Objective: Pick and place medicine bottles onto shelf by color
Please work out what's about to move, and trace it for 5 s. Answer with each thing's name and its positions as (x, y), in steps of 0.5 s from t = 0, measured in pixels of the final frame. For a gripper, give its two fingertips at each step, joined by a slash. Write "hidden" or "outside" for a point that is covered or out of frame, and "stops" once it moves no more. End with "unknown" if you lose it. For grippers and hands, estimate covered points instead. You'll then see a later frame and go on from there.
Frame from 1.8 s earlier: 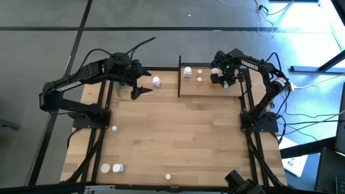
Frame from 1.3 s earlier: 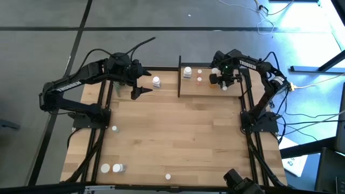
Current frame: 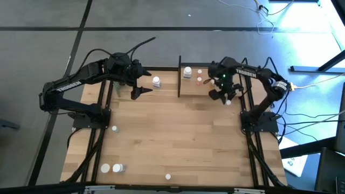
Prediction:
small green bottle with white cap: (227, 101) (214, 116) (212, 126) (213, 128) stops
robot's right gripper: (224, 105)/(228, 103) (210, 119)/(213, 117) (210, 130)/(213, 128) (211, 132)/(214, 129) (211, 132)/(214, 129) (210, 132)/(214, 129) (211, 131)/(213, 129) (212, 133)/(217, 129) (213, 132)/(218, 127) (208, 126)/(213, 121) (204, 134)/(210, 131)

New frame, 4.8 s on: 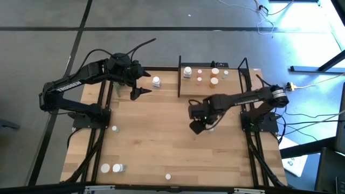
small green bottle with white cap: (210, 128) hidden hidden hidden hidden hidden hidden hidden hidden hidden (224, 82)
robot's right gripper: (201, 128)/(207, 124) (206, 134)/(213, 131) (208, 133)/(214, 130) (208, 131)/(214, 128) (208, 130)/(213, 128) (208, 130)/(212, 128) (215, 121)/(219, 119) (223, 100)/(227, 99) (226, 84)/(230, 83) (223, 82)/(227, 81) (224, 82)/(227, 81)

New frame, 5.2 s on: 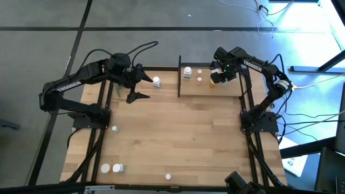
robot's left gripper: (153, 82)/(150, 97) (153, 82)/(150, 97) (153, 82)/(150, 97) (153, 82)/(150, 97) (153, 82)/(150, 97) (153, 82)/(150, 97) (153, 83)/(150, 97) (153, 83)/(150, 97) (152, 83)/(149, 98) (150, 82)/(149, 96) (136, 91)/(139, 102)
robot's right gripper: (223, 82)/(227, 81) (223, 82)/(227, 81) (223, 82)/(227, 81) (222, 83)/(226, 81) (223, 83)/(227, 82) (223, 83)/(227, 82) (222, 82)/(226, 81) (221, 82)/(226, 81) (222, 83)/(228, 81) (222, 78)/(228, 76) (201, 83)/(204, 77)

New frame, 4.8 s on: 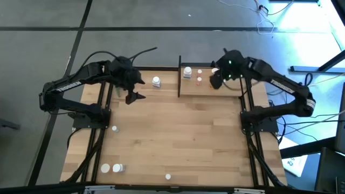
robot's left gripper: (145, 84)/(145, 97) (125, 98)/(133, 107) (126, 100)/(134, 109) (143, 85)/(146, 97) (153, 74)/(154, 86) (152, 75)/(154, 86) (153, 74)/(154, 86) (157, 74)/(158, 85) (159, 74)/(161, 86) (156, 71)/(158, 81) (156, 74)/(156, 82)
robot's right gripper: (209, 77)/(214, 73) (197, 87)/(199, 79) (197, 87)/(199, 79) (197, 87)/(199, 79) (197, 87)/(199, 79) (197, 86)/(199, 79) (198, 82)/(201, 76) stops

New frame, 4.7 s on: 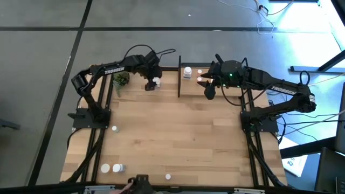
white square medicine bottle: (156, 82) (156, 82) (156, 82) (156, 82) (156, 82) (156, 82) (156, 83) (155, 84) (157, 92) (160, 106) (162, 118)
robot's left gripper: (157, 76)/(157, 85) (157, 74)/(156, 82) (157, 75)/(156, 83) (158, 76)/(157, 84) (158, 76)/(157, 84) (157, 77)/(157, 85) (157, 79)/(157, 84) (155, 82)/(155, 87) (156, 86)/(157, 91) (161, 103)/(161, 109) (161, 113)/(162, 119)
robot's right gripper: (198, 82)/(201, 76) (198, 82)/(201, 76) (198, 82)/(201, 76) (198, 82)/(201, 76) (198, 82)/(201, 76) (198, 82)/(201, 76) (198, 82)/(201, 76) (198, 82)/(201, 76) (198, 82)/(201, 76) (199, 97)/(199, 89) (204, 106)/(203, 99)

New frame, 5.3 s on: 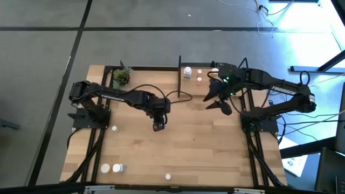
robot's left gripper: (162, 116)/(163, 122) (163, 122)/(165, 127) (164, 122)/(166, 128) (166, 121)/(168, 127) (165, 121)/(167, 126) (165, 120)/(168, 126) (164, 119)/(168, 126) (165, 117)/(169, 126) (165, 115)/(170, 126) (163, 113)/(168, 125) (158, 118)/(163, 131)

